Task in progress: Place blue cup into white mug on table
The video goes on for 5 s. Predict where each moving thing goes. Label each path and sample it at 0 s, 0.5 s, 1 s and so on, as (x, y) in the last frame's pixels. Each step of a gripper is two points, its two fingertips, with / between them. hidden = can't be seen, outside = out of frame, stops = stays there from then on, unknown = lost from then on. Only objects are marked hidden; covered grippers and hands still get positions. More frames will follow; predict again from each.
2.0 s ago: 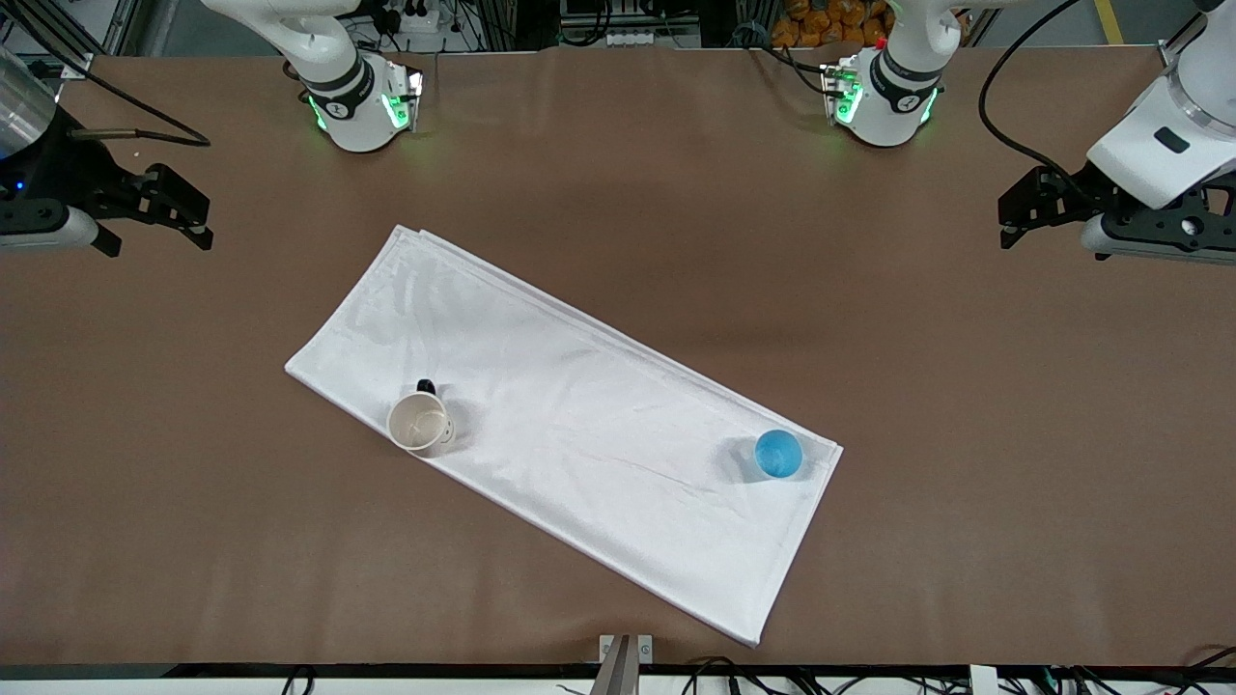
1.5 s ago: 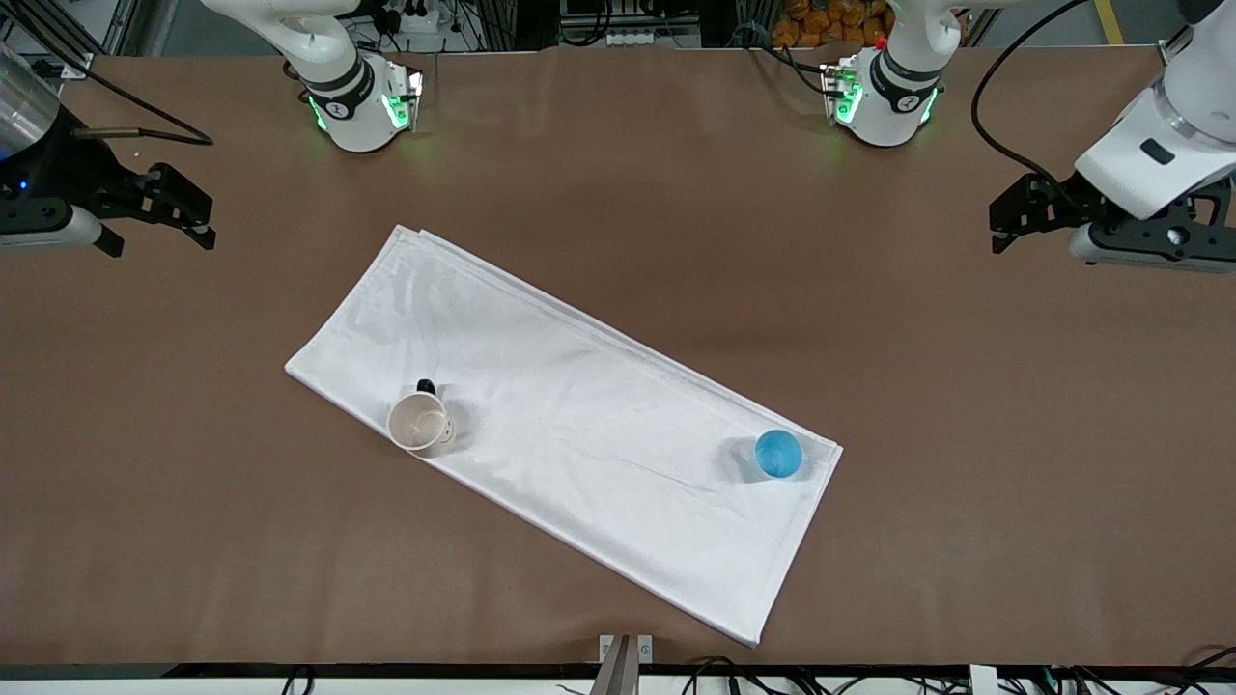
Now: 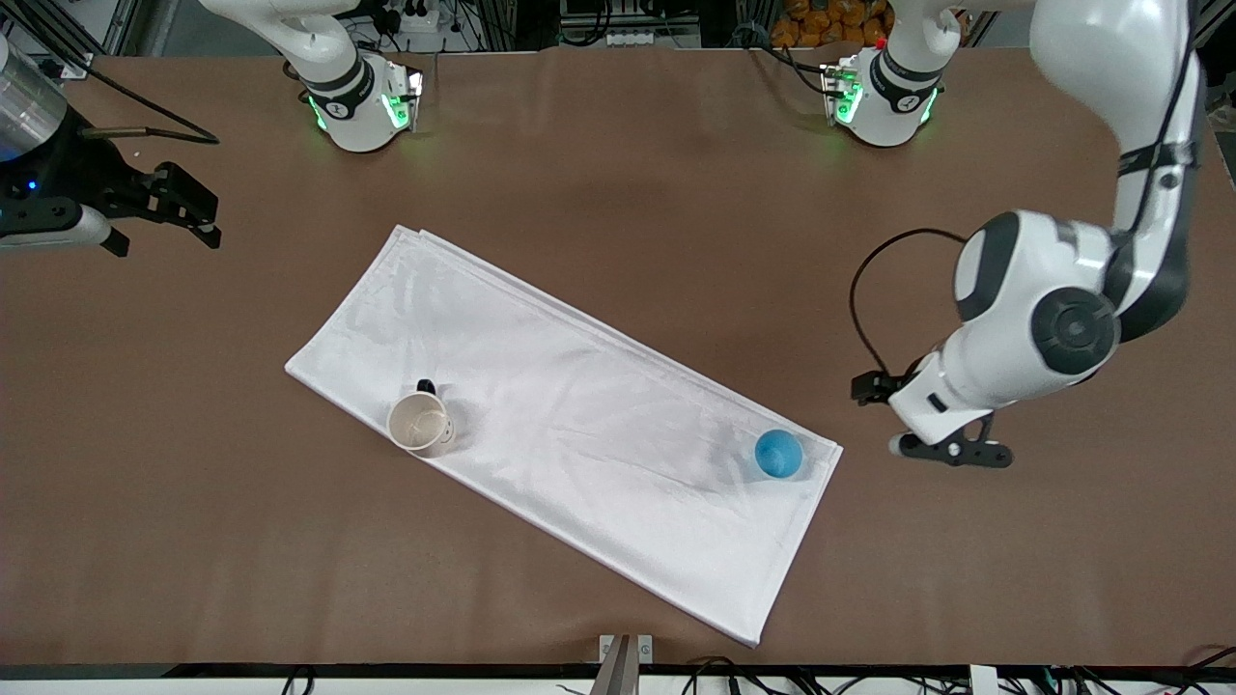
blue cup: (776, 454) (776, 454) (776, 454) (776, 454) (773, 463) (820, 451) (882, 408) (917, 347) (937, 317) (958, 296) (982, 275)
white mug: (421, 421) (421, 421) (421, 421) (421, 421) (421, 421) (421, 421) (421, 421) (421, 421) (422, 425) (481, 402) (577, 360)
robot's left gripper: (862, 400)/(924, 407) (802, 447)/(858, 444) (781, 468)/(833, 461) (777, 464)/(817, 459) (784, 461)/(787, 460) (826, 458)/(828, 458) (917, 415)/(920, 415) (938, 352)/(941, 352) (964, 319)/(967, 319) (991, 302)/(994, 302) (1017, 278)/(1020, 278)
robot's right gripper: (131, 249)/(215, 242) (131, 249)/(215, 242) (162, 260)/(242, 252) (217, 290)/(289, 282) (279, 326)/(343, 319) (343, 355)/(402, 353) (385, 379)/(439, 380) (395, 388)/(445, 393) (412, 396)/(439, 398) (435, 395)/(446, 396) (558, 341)/(570, 341)

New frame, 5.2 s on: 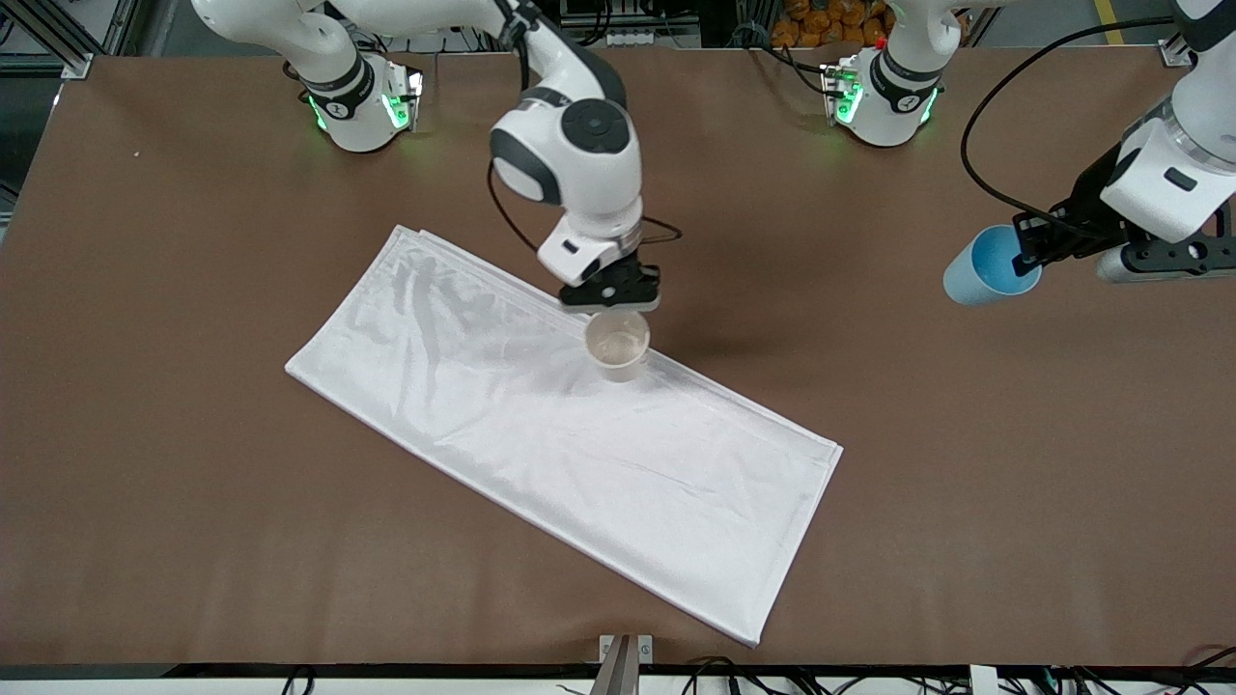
blue cup: (991, 266) (923, 257) (899, 259) (894, 264) (886, 270) (812, 290) (749, 284) (722, 293) stops
white mug: (616, 344) (693, 297) (719, 290) stops
robot's left gripper: (1017, 270)/(1020, 270) (940, 256)/(942, 255) (924, 263)/(927, 262) (921, 266)/(924, 265) (910, 273)/(913, 272) (829, 291)/(832, 291) (768, 279)/(770, 278) (742, 287)/(744, 286) (730, 302)/(755, 296) (778, 363)/(839, 350) (825, 357)/(888, 349)
robot's right gripper: (609, 311)/(621, 311) (689, 263)/(700, 261) (705, 264)/(715, 262) (699, 274)/(722, 269) (687, 248)/(740, 241) (609, 205)/(674, 196) (466, 196)/(543, 185) (279, 212)/(365, 205) (174, 218)/(260, 214) (153, 250)/(233, 245) (141, 260)/(219, 254)

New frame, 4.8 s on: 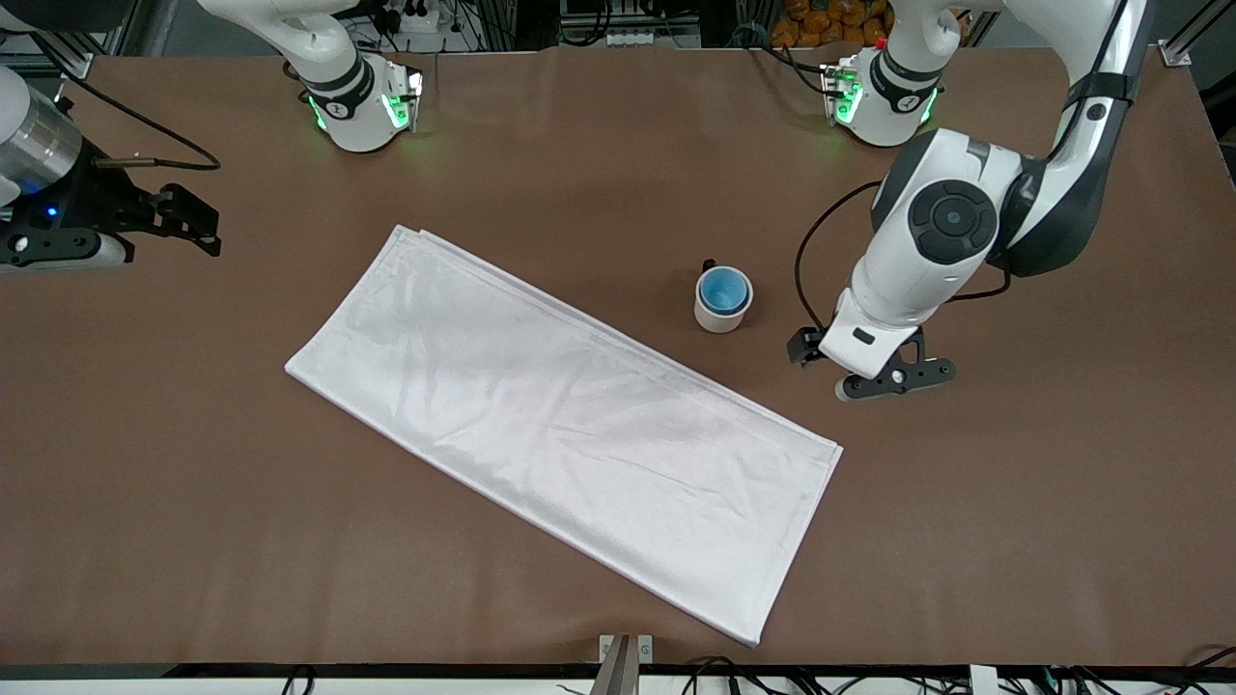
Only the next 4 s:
robot's left gripper: (805, 362)/(867, 350) (874, 341)/(941, 340) (926, 307)/(998, 309) (980, 291)/(1057, 298) (997, 269)/(1079, 281) (1011, 253)/(1093, 266) stops

